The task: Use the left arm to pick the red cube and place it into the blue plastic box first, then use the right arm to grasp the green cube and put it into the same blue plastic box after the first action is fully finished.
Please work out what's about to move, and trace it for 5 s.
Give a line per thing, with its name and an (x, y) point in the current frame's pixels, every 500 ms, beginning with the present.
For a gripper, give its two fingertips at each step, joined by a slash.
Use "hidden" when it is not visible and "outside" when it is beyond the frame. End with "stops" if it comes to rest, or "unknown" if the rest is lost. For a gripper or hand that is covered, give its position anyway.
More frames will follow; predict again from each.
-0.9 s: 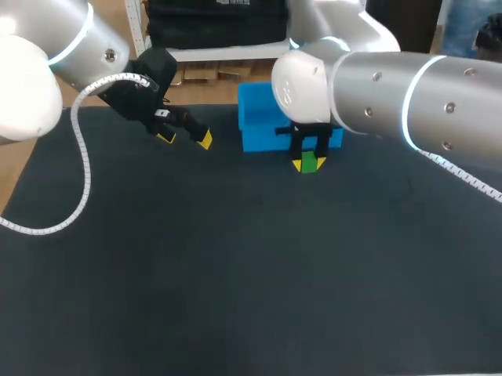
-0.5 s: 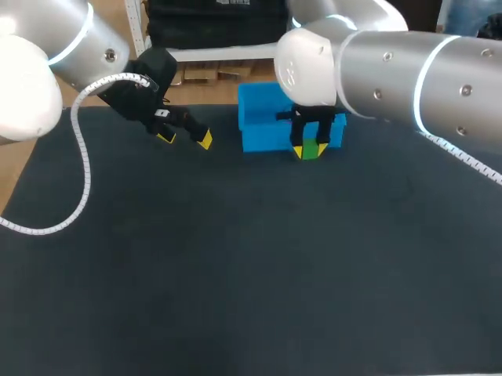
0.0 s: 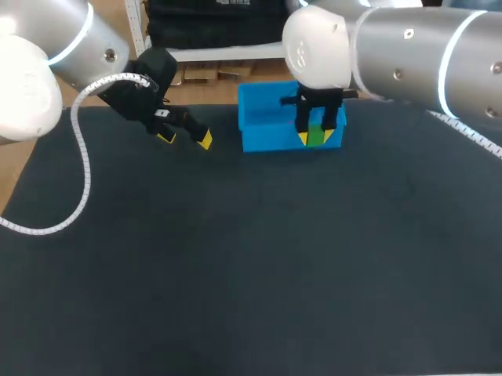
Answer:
green cube: (315, 136) (321, 121) (321, 103) (322, 80) (321, 67) (317, 65) (315, 66) (312, 68) (308, 70) (303, 71) (298, 72)
robot's right gripper: (307, 143)/(322, 142) (312, 129)/(327, 127) (312, 111)/(327, 109) (312, 87)/(328, 85) (311, 74)/(326, 72) (306, 70)/(321, 68) (305, 73)/(319, 71) (301, 74)/(315, 72) (291, 74)/(305, 72) (286, 73)/(299, 70) (286, 75)/(298, 72)

